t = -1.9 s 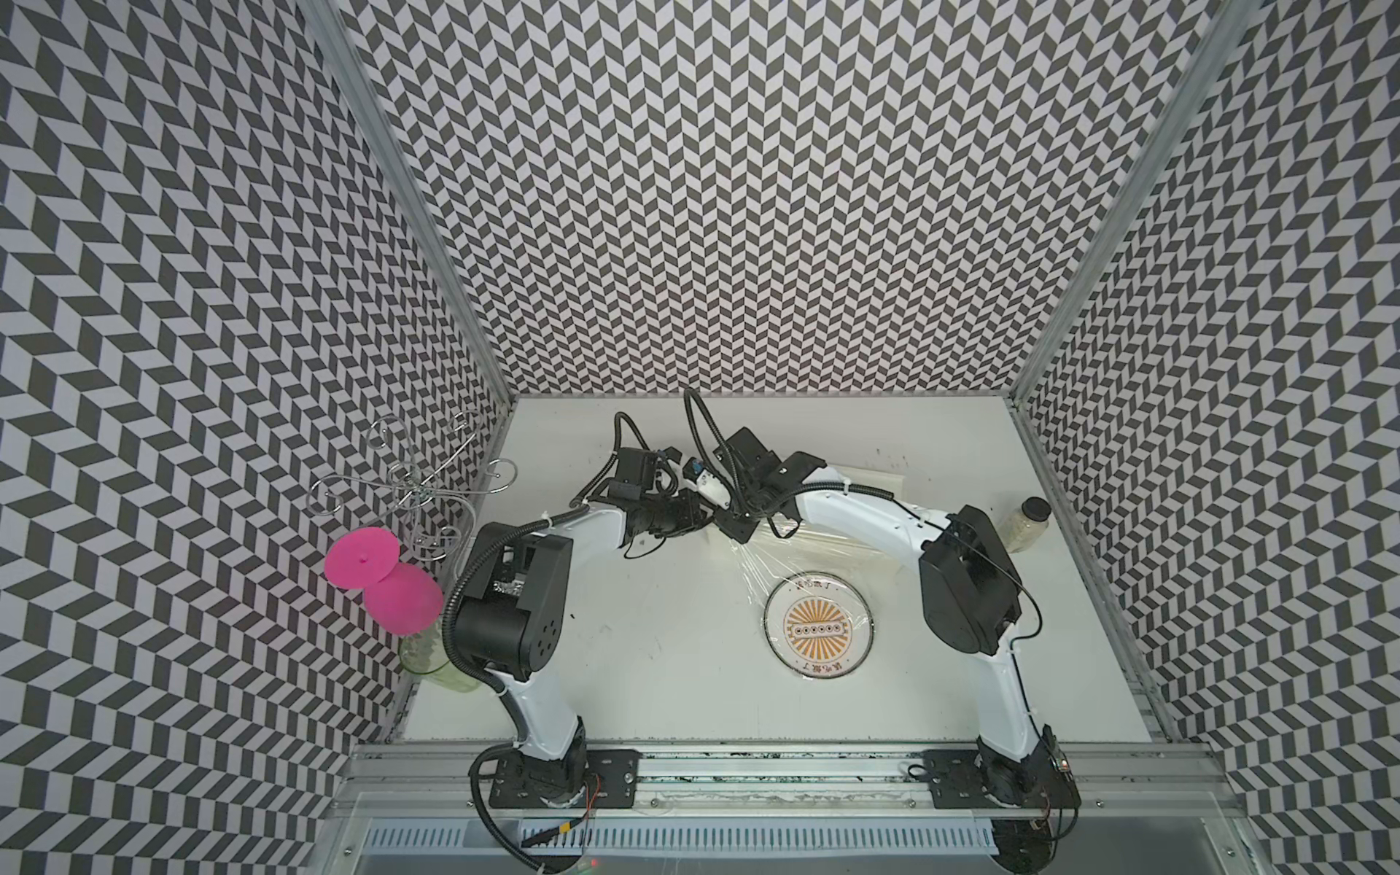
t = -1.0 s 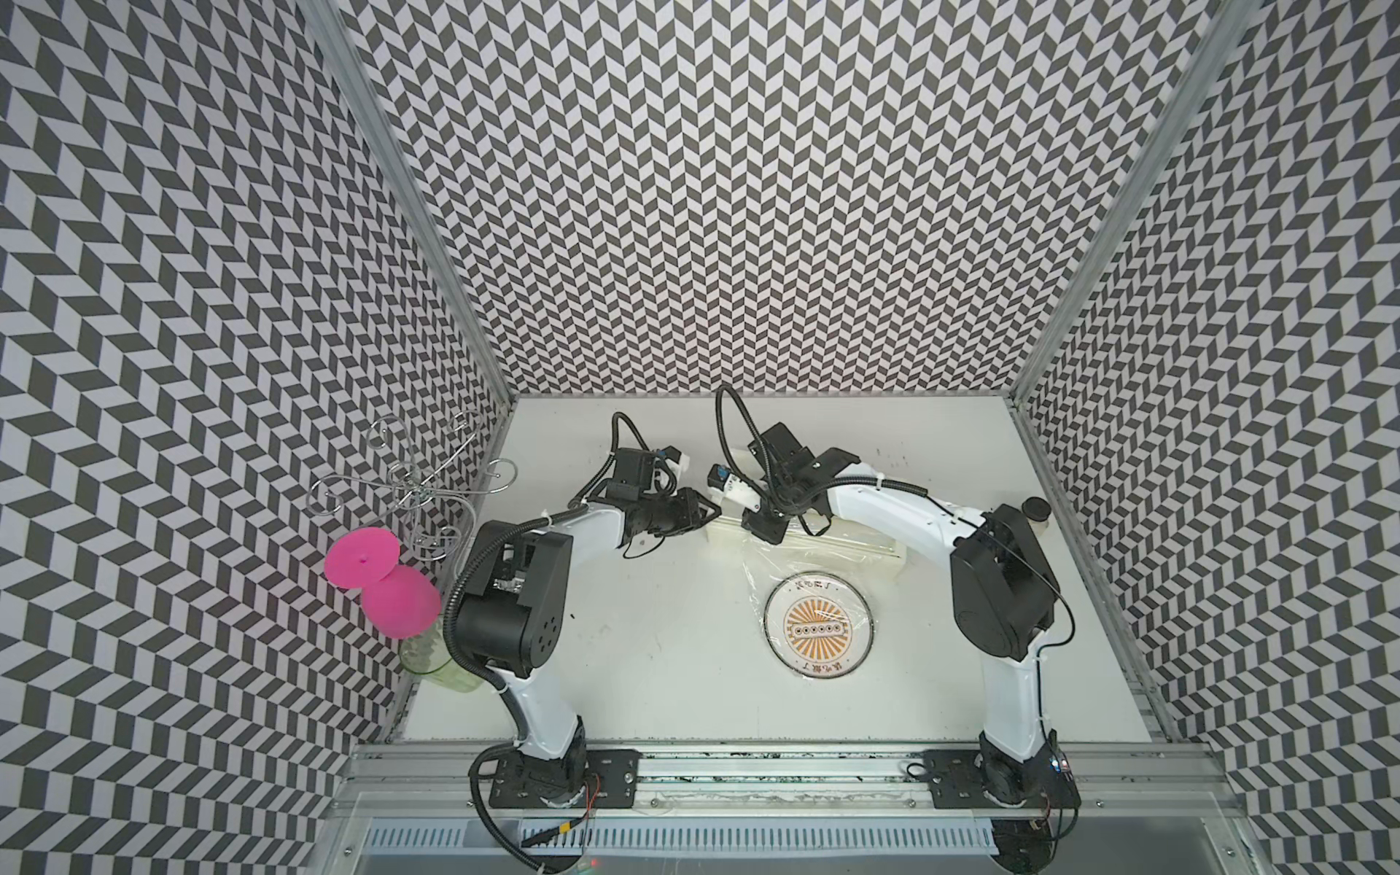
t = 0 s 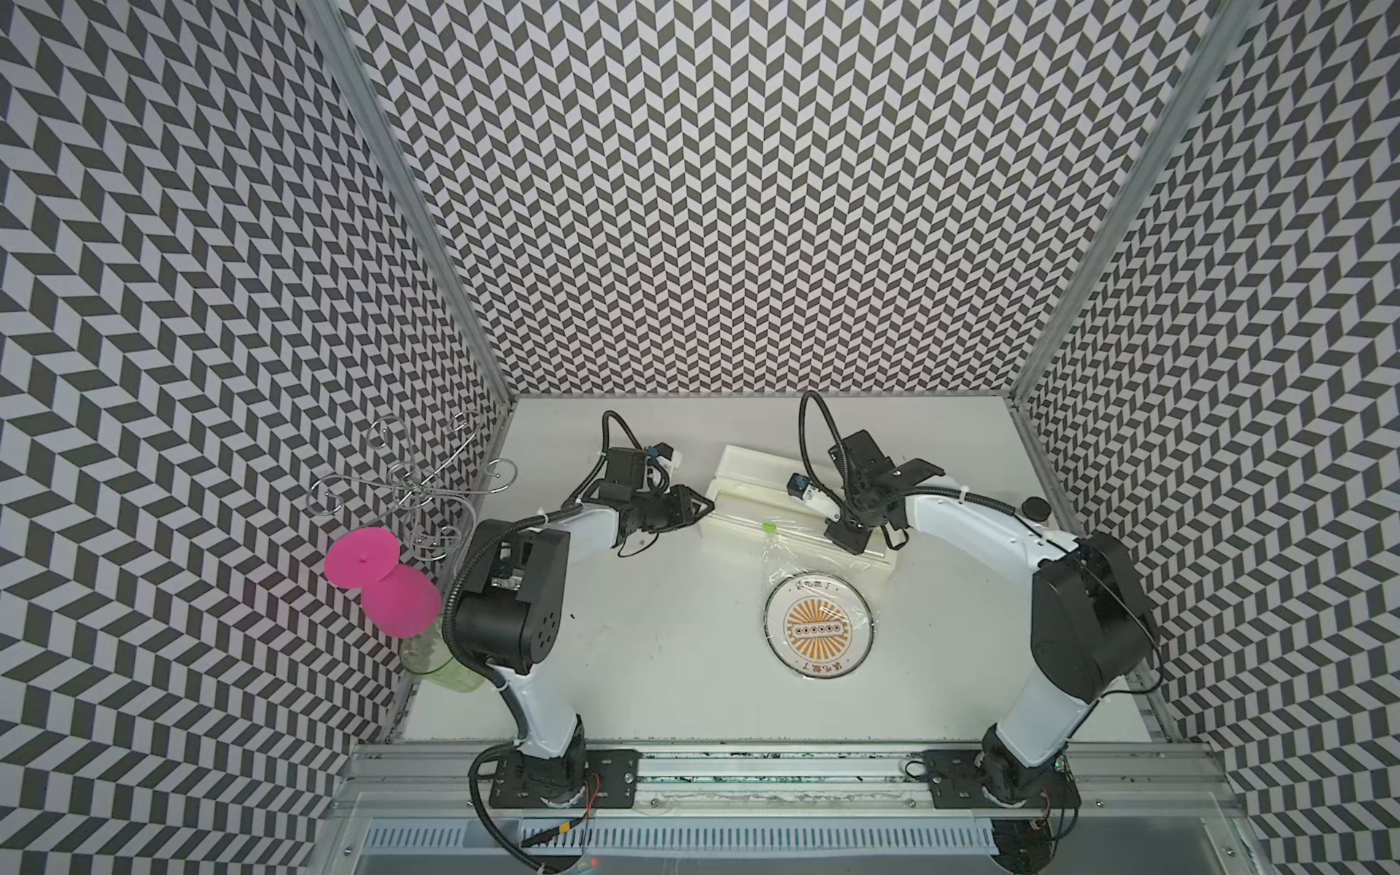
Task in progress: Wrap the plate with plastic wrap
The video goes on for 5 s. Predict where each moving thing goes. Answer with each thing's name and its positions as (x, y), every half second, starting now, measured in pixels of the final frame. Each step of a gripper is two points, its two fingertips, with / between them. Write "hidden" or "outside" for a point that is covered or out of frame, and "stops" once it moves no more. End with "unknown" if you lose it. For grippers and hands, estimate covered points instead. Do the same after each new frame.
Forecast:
orange-patterned plate: (818, 623) (818, 623) (818, 623) (818, 623) (815, 620) (807, 616) (794, 610) stops
robot's left gripper: (699, 516)/(709, 513) (695, 516)/(709, 510) (735, 537)/(763, 540) (754, 564)/(769, 566) (734, 565)/(735, 565) (718, 572)/(730, 571) (680, 530)/(703, 523) (681, 525)/(709, 516) (696, 527)/(720, 520) (701, 520)/(715, 515) (713, 522)/(725, 519)
robot's right gripper: (831, 530)/(832, 529) (810, 498)/(822, 486) (860, 507)/(890, 503) (877, 535)/(907, 537) (878, 521)/(895, 523) (881, 512)/(907, 516) (796, 510)/(818, 495) (760, 528)/(770, 513) (757, 533)/(763, 524) (768, 525)/(770, 521) (808, 532)/(810, 528)

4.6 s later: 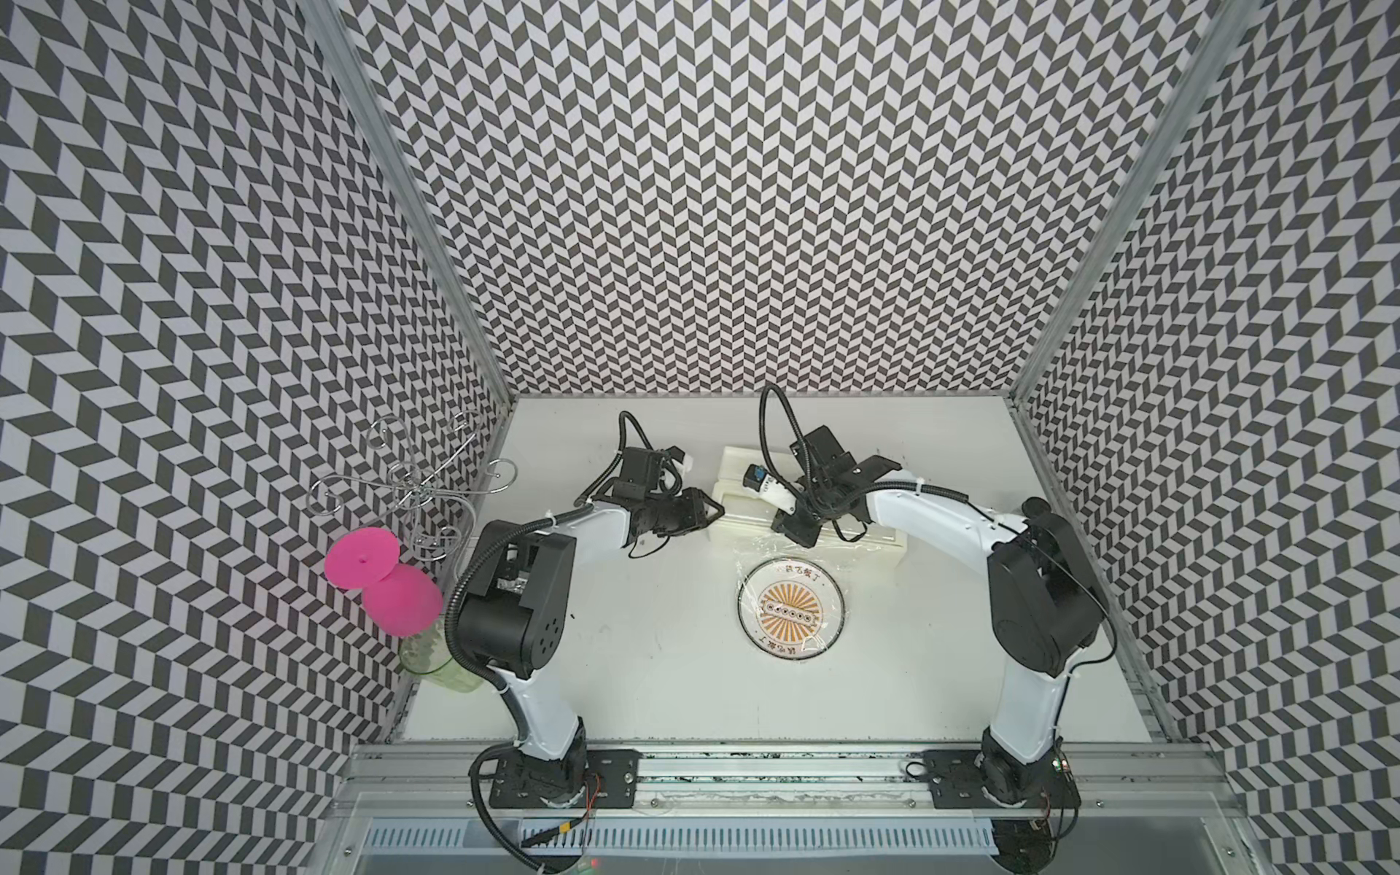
robot's right gripper: (777, 525)/(779, 521) (818, 535)/(820, 531) (858, 542)/(860, 538) (839, 524)/(849, 510) (861, 534)/(886, 538) (848, 529)/(864, 533) (851, 531)/(862, 533) (854, 528)/(863, 529) (847, 534)/(862, 536) (857, 534)/(868, 535) (890, 539)/(901, 541)

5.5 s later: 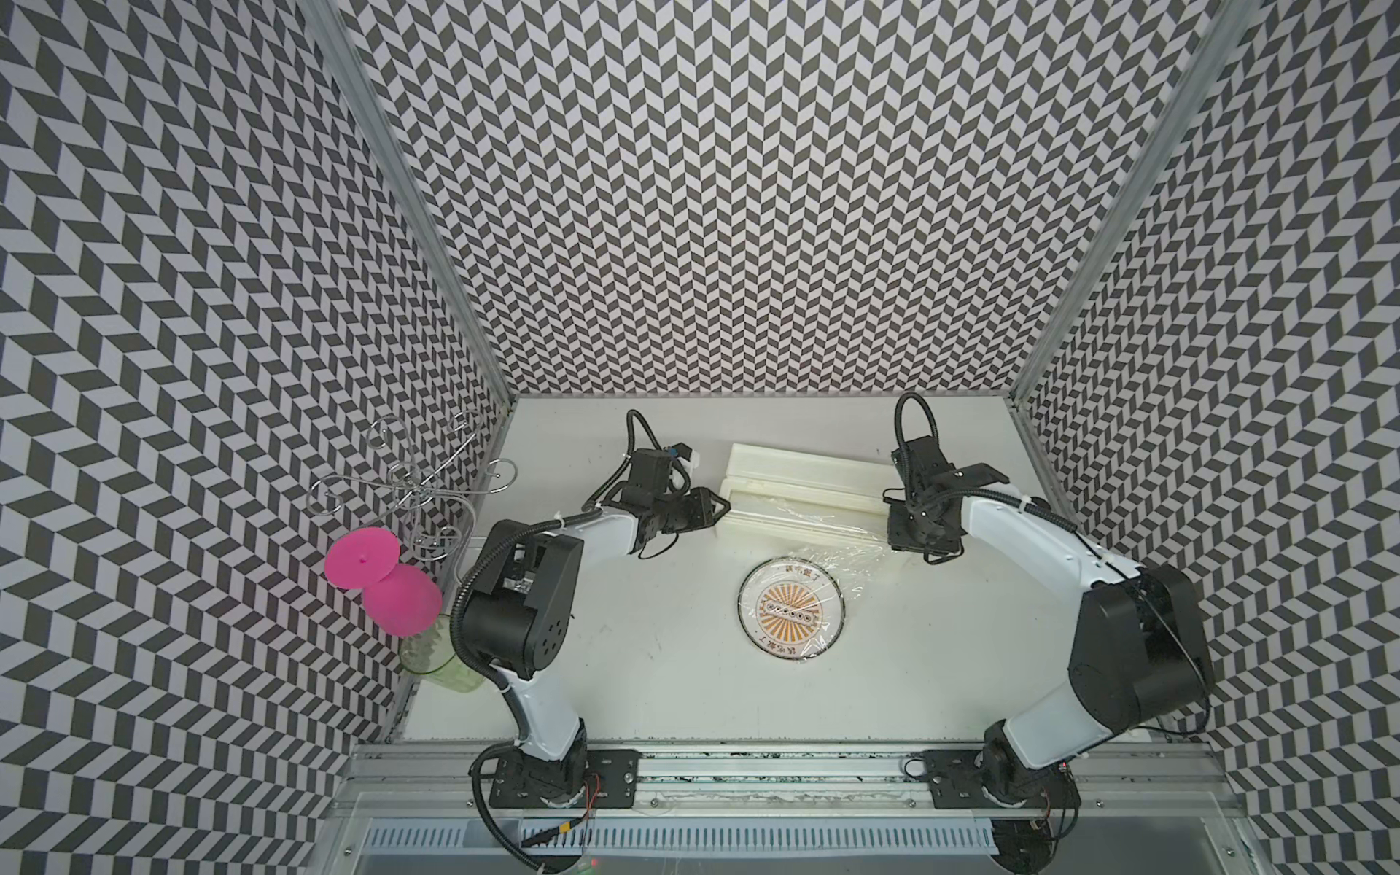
robot's left gripper: (714, 518)/(725, 515) (714, 518)/(726, 515) (716, 519)/(728, 516) (716, 518)/(728, 516) (717, 518)/(728, 516) (717, 518)/(729, 516) (717, 514)/(729, 511) (719, 505)/(730, 501) (676, 520)/(702, 508) (707, 585)/(733, 576) (724, 627)/(747, 617)
robot's right gripper: (899, 541)/(923, 544) (903, 540)/(914, 541) (903, 542)/(930, 550) (885, 557)/(903, 569) (859, 570)/(860, 571) (836, 577)/(838, 577) (884, 566)/(904, 577) (859, 525)/(877, 537) (871, 537)/(895, 549) (861, 530)/(882, 541) (860, 556)/(862, 556)

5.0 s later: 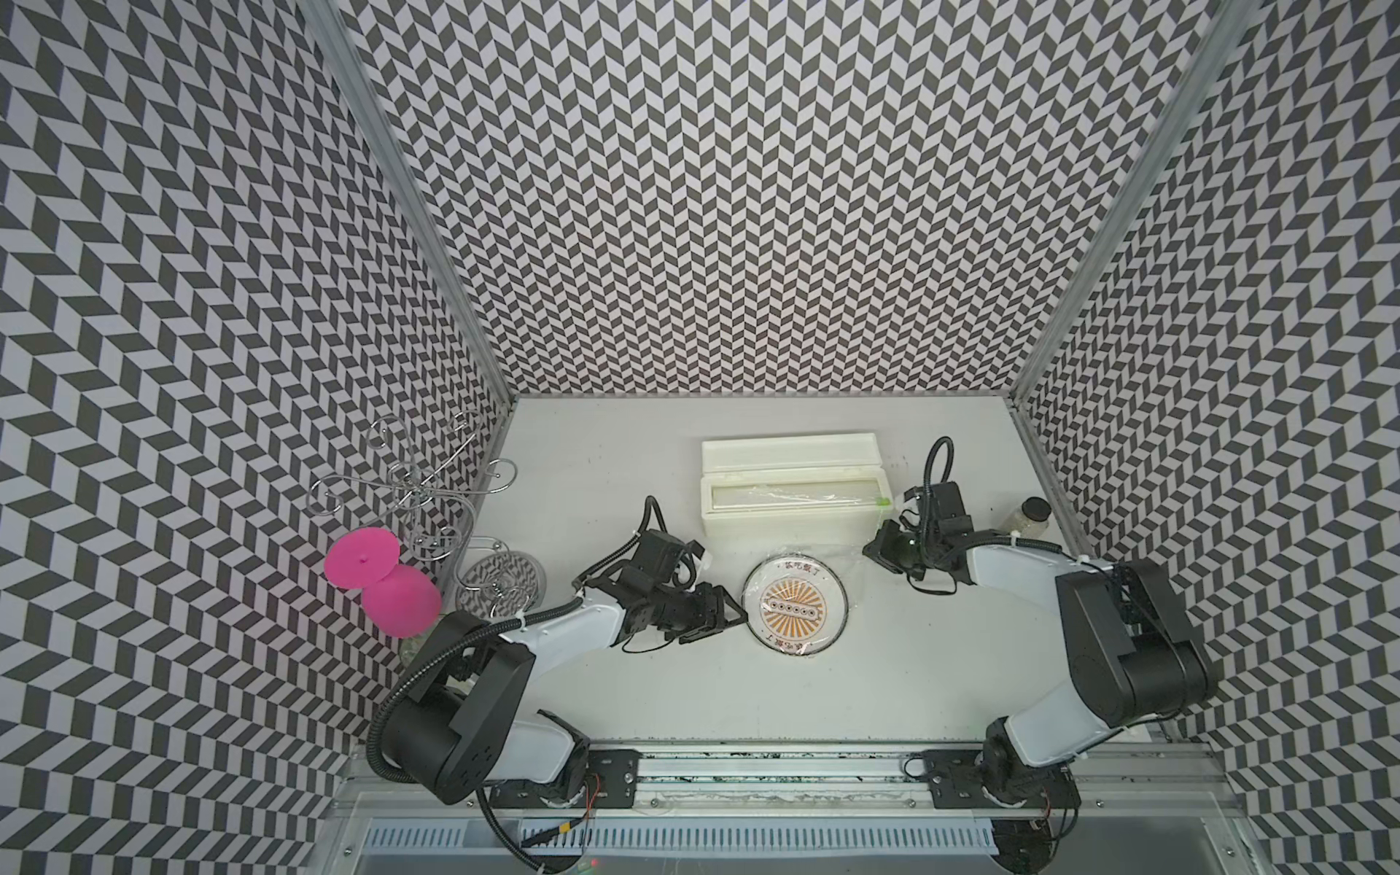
orange-patterned plate: (794, 604) (794, 604) (794, 604) (794, 604) (801, 607) (800, 611) (785, 622) (779, 626) (779, 626) (775, 622) (763, 595)
clear plastic wrap sheet: (803, 595) (803, 599) (803, 599) (803, 599) (810, 604) (808, 609) (792, 619) (785, 624) (783, 626) (779, 622) (767, 596)
robot's left gripper: (723, 627)/(747, 618) (730, 635)/(754, 627) (746, 638)/(765, 632) (751, 636)/(764, 632) (756, 634)/(761, 632) (756, 625)/(758, 624) (738, 628)/(740, 627) (733, 647)/(735, 646) (735, 647)/(737, 646) (727, 637)/(728, 636) (703, 573)/(720, 560)
robot's right gripper: (862, 551)/(864, 551) (858, 559)/(872, 568) (864, 545)/(876, 552) (879, 580)/(881, 581) (882, 555)/(906, 566) (873, 561)/(899, 566) (831, 569)/(856, 570) (820, 610)/(847, 613) (801, 622)/(825, 623) (804, 631)/(806, 632) (795, 605)/(797, 606)

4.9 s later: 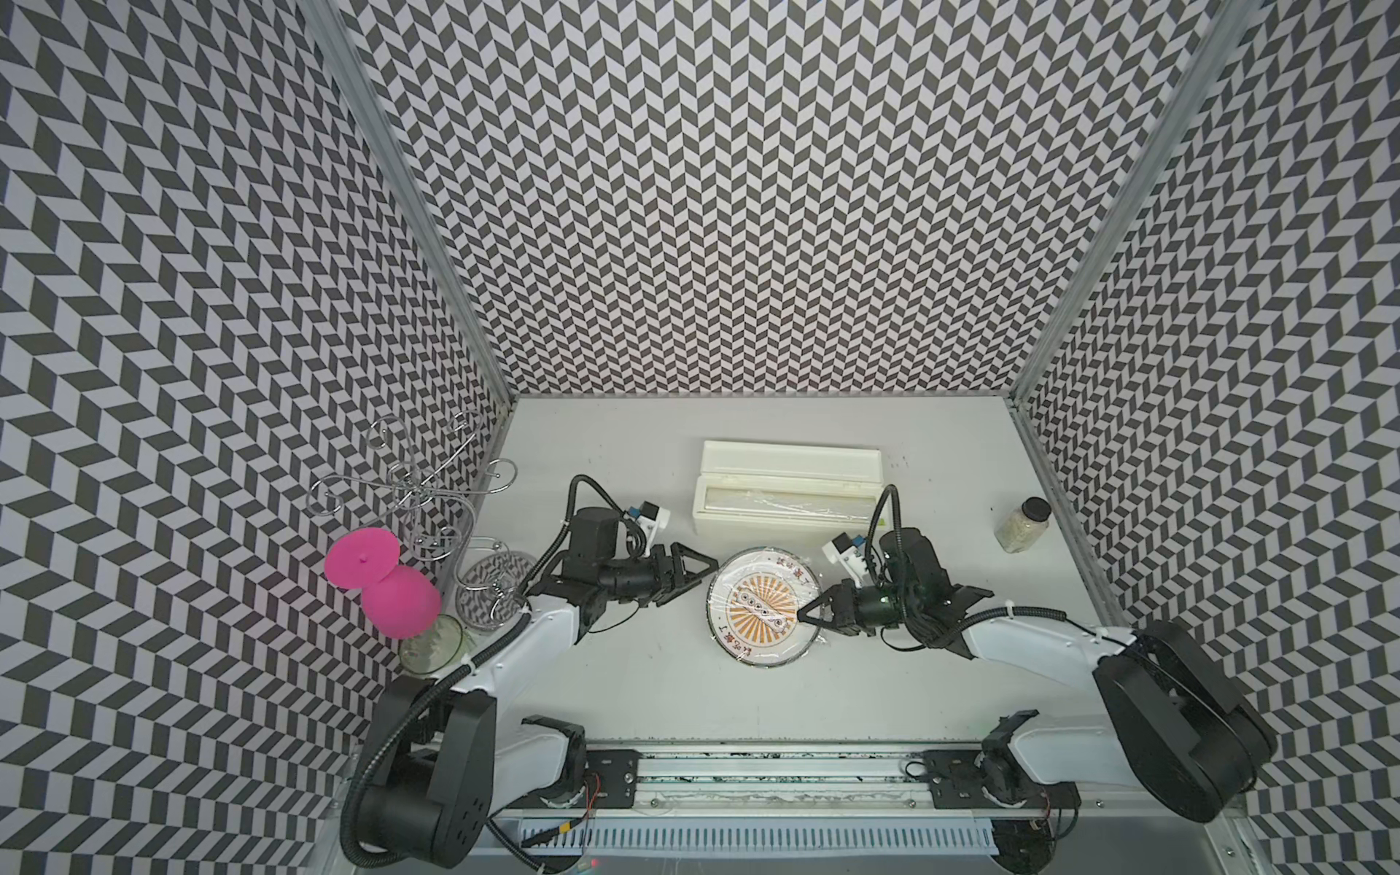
orange-patterned plate: (763, 606) (760, 567) (749, 544) (757, 550) (766, 558) (766, 562) (772, 577) (764, 551) (753, 543) stops
clear plastic wrap sheet: (768, 606) (764, 568) (754, 546) (761, 552) (770, 560) (777, 562) (777, 574) (770, 553) (758, 545) stops
robot's left gripper: (702, 578)/(718, 565) (724, 578)/(736, 571) (720, 548)/(721, 547) (731, 555)/(732, 554) (735, 557)/(736, 556) (734, 563)/(735, 563) (740, 576)/(741, 575) (733, 554)/(734, 553) stops
robot's right gripper: (798, 616)/(799, 617) (791, 581)/(792, 582) (796, 561)/(802, 576) (832, 513)/(844, 521) (820, 547)/(828, 553) (829, 542)/(831, 544) (828, 534)/(829, 534) (828, 540)/(838, 547) (855, 483)/(879, 487) (793, 547)/(817, 552) (770, 559)/(779, 567)

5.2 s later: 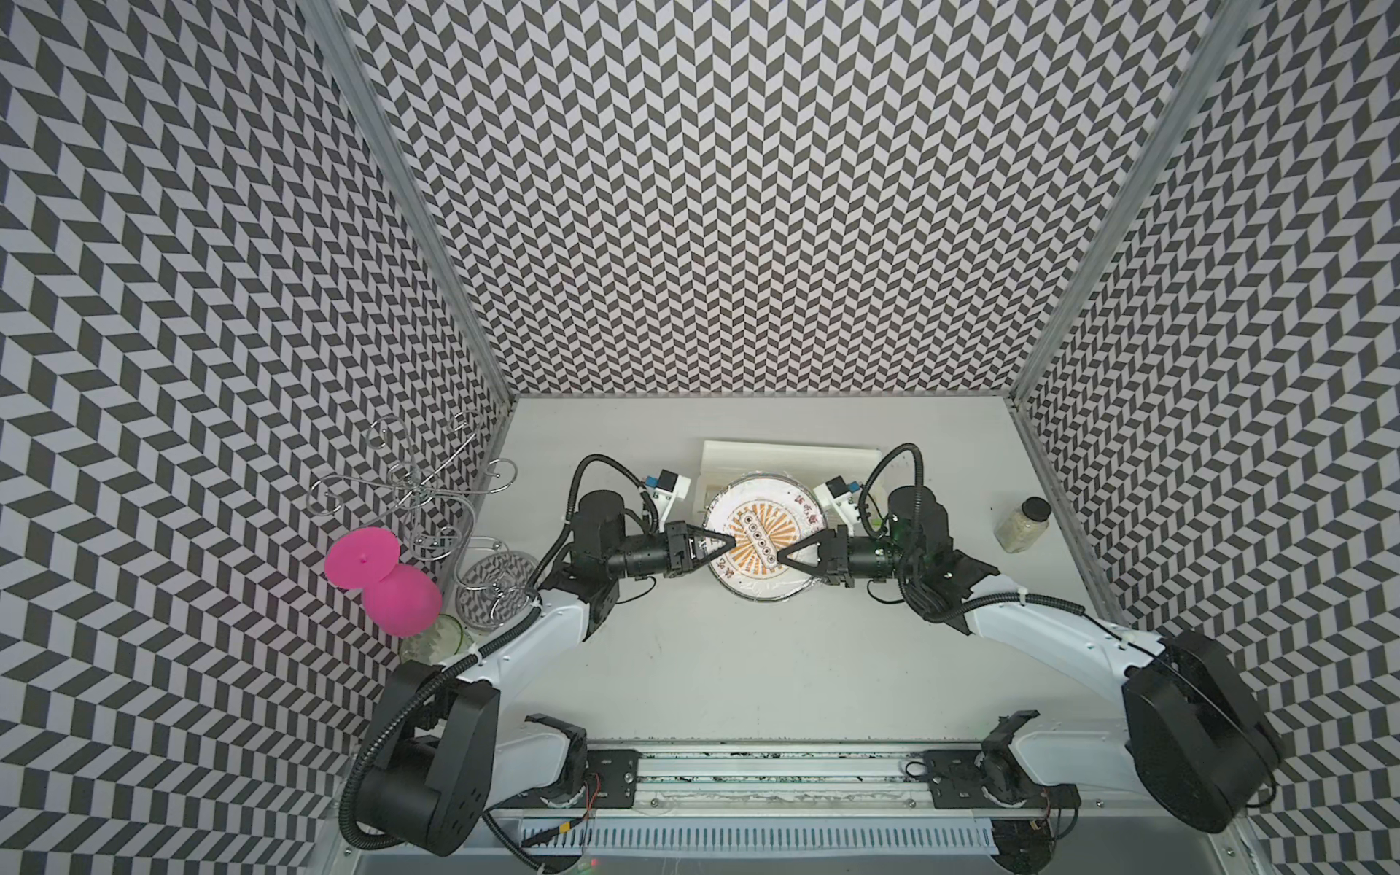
orange-patterned plate: (763, 536) (770, 552) (776, 566) (777, 567) (767, 553) (753, 536) (757, 534) (760, 555) (764, 583) (772, 597) (779, 597)
clear plastic wrap sheet: (766, 538) (772, 553) (778, 566) (780, 567) (771, 553) (755, 536) (757, 534) (760, 555) (764, 583) (772, 597) (779, 597)
robot's left gripper: (734, 542)/(735, 541) (732, 546)/(733, 545) (745, 569)/(747, 568) (748, 569)/(749, 569) (729, 545)/(730, 545) (722, 540)/(723, 539) (729, 541)/(730, 540) (733, 553)/(734, 552) (739, 600)/(740, 599) (745, 616)/(748, 614) (751, 617)/(753, 615)
robot's right gripper: (776, 557)/(777, 560) (800, 540)/(807, 550) (808, 515)/(828, 513) (788, 546)/(793, 545) (818, 516)/(836, 525) (814, 531)/(837, 537) (774, 543)/(787, 549) (784, 557)/(786, 559) (790, 601)/(792, 602) (796, 610)/(801, 614) (804, 591)/(829, 600)

